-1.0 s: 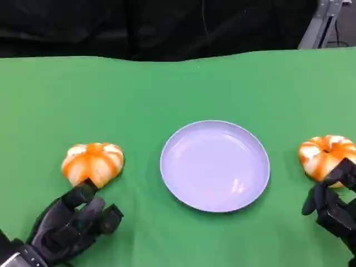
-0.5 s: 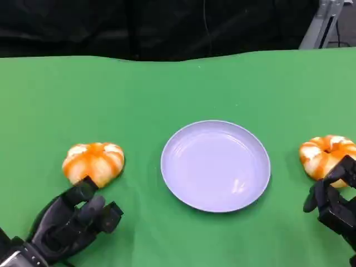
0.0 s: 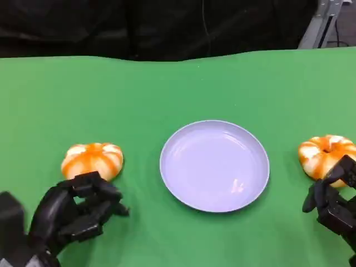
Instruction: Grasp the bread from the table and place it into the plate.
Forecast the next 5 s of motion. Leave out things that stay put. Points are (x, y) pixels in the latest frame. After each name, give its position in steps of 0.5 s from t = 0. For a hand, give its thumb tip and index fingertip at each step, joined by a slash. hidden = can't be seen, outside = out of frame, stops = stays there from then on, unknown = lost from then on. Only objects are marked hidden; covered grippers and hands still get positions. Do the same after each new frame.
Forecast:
orange and white bread roll: (93, 165) (93, 165) (93, 165) (93, 165) (93, 165) (94, 166) (95, 163) (111, 147) (149, 120) (195, 127) (220, 147)
left black robot hand: (127, 212)/(119, 195) (103, 189)/(107, 132) (96, 185)/(105, 134) (93, 183)/(105, 137) (91, 182)/(105, 142) (96, 183)/(109, 149) (100, 178)/(108, 146) (117, 163)/(122, 133) (152, 140)/(158, 109) (193, 149)/(203, 118) (212, 166)/(228, 141)

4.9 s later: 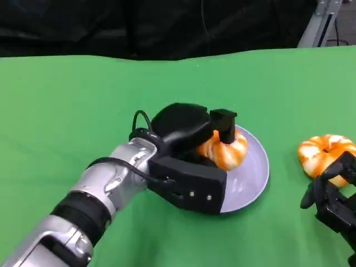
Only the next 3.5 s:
orange and white bread roll: (220, 147) (219, 150) (220, 156) (221, 164) (223, 172) (224, 175) stops
left black robot hand: (213, 166)/(228, 140) (210, 167)/(230, 142) (200, 172)/(217, 144) (185, 177)/(195, 145) (171, 183)/(172, 147) (152, 185)/(150, 152) (130, 185)/(126, 161) (109, 184)/(103, 169)

